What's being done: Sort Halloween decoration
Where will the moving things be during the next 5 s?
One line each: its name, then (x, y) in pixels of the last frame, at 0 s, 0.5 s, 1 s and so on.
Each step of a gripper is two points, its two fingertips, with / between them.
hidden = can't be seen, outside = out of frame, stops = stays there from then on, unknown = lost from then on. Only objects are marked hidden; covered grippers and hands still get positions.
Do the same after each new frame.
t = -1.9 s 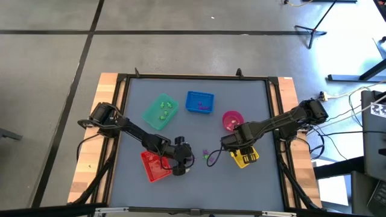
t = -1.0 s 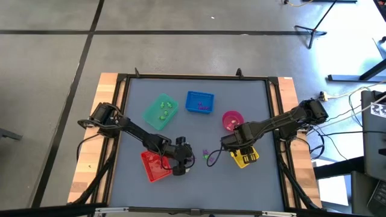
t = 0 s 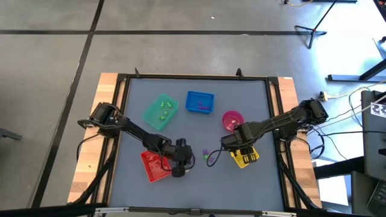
robot's left gripper: (190, 161)/(190, 163) (193, 164)/(193, 166) (188, 162)/(188, 164) (158, 165)/(157, 167) (159, 160)/(159, 164) (158, 161)/(158, 168) (159, 161)/(159, 167) (161, 159)/(161, 166) (163, 158)/(164, 165) (165, 156)/(166, 163) (166, 156)/(167, 163)
robot's right gripper: (244, 150)/(243, 144) (244, 150)/(243, 144) (245, 150)/(243, 144) (244, 150)/(243, 144) (245, 150)/(243, 144) (244, 147)/(242, 141) (221, 151)/(220, 145) (200, 158)/(198, 152) (189, 169)/(186, 163) (187, 173)/(184, 167) (187, 174)/(184, 169)

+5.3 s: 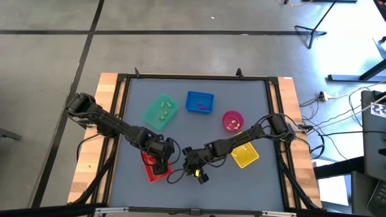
robot's left gripper: (166, 157)/(167, 163) (167, 157)/(168, 163) (168, 157)/(169, 164) (168, 157)/(169, 164) (168, 157)/(169, 164) (170, 158)/(170, 165) (190, 152)/(191, 158) (201, 138)/(201, 145) (202, 136)/(202, 143) (204, 140)/(204, 147) (203, 148)/(202, 155)
robot's right gripper: (187, 174)/(184, 169) (188, 173)/(185, 168) (188, 174)/(185, 168) (187, 172)/(186, 170) (188, 171)/(187, 169) (204, 164)/(202, 162) (224, 138)/(223, 136) (231, 123)/(231, 120) (236, 116)/(236, 114) (233, 120)/(234, 114) (233, 121)/(234, 114)

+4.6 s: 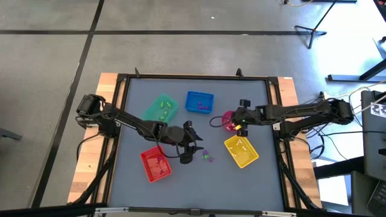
robot's left gripper: (204, 141)/(204, 148) (202, 152)/(201, 159) (196, 154)/(195, 160) (195, 155)/(195, 162) stops

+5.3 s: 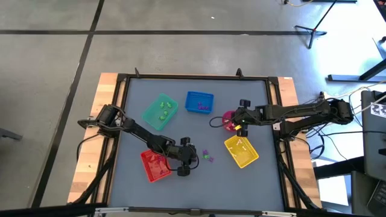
robot's left gripper: (196, 158)/(196, 161) (196, 158)/(196, 160) (197, 158)/(197, 160) (195, 154)/(194, 155) (167, 161)/(167, 163) (154, 161)/(154, 163) (154, 158)/(155, 163) (156, 156)/(158, 163) (161, 156)/(162, 163) (163, 153)/(165, 159) (179, 151)/(180, 158)
robot's right gripper: (233, 121)/(234, 114) (233, 121)/(234, 114) (233, 121)/(234, 114) (233, 121)/(234, 114) (233, 121)/(234, 114) (233, 121)/(234, 114) (233, 121)/(234, 114) (233, 121)/(234, 114) (225, 118)/(226, 111) (218, 131)/(217, 124) (215, 146)/(214, 139)

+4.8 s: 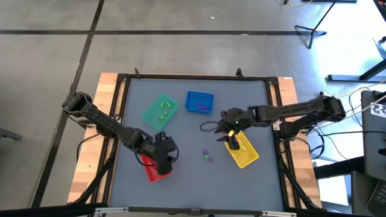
robot's right gripper: (217, 140)/(215, 133) (215, 156)/(214, 148) (217, 167)/(217, 159) (213, 165)/(214, 158) (210, 162)/(212, 155) (210, 161)/(212, 155) (210, 161)/(212, 155) (213, 161)/(215, 154) (210, 162)/(212, 155) (208, 163)/(210, 156) (209, 160)/(211, 153)

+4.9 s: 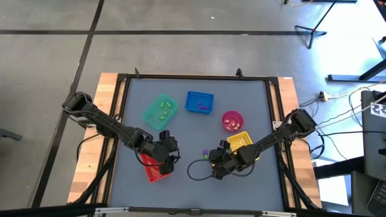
robot's right gripper: (209, 161)/(211, 155) (210, 160)/(212, 153) (209, 161)/(210, 154) (210, 163)/(213, 157) (211, 164)/(213, 158) (210, 165)/(212, 158) (211, 163)/(212, 160) (211, 163)/(212, 161) (208, 164)/(208, 162) (203, 151)/(204, 148) (201, 130)/(201, 127)

